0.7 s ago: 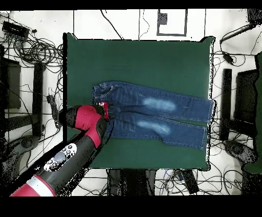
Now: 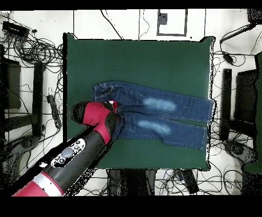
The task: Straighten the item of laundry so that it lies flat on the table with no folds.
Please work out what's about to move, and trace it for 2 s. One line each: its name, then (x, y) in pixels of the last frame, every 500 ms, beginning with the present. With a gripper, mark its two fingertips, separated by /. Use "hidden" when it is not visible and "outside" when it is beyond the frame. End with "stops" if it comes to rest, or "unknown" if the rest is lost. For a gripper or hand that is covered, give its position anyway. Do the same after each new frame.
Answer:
gripper: (124, 107)/(124, 115) (176, 101)/(175, 110) (229, 119)/(226, 128) (223, 119)/(222, 128) (202, 109)/(203, 118)

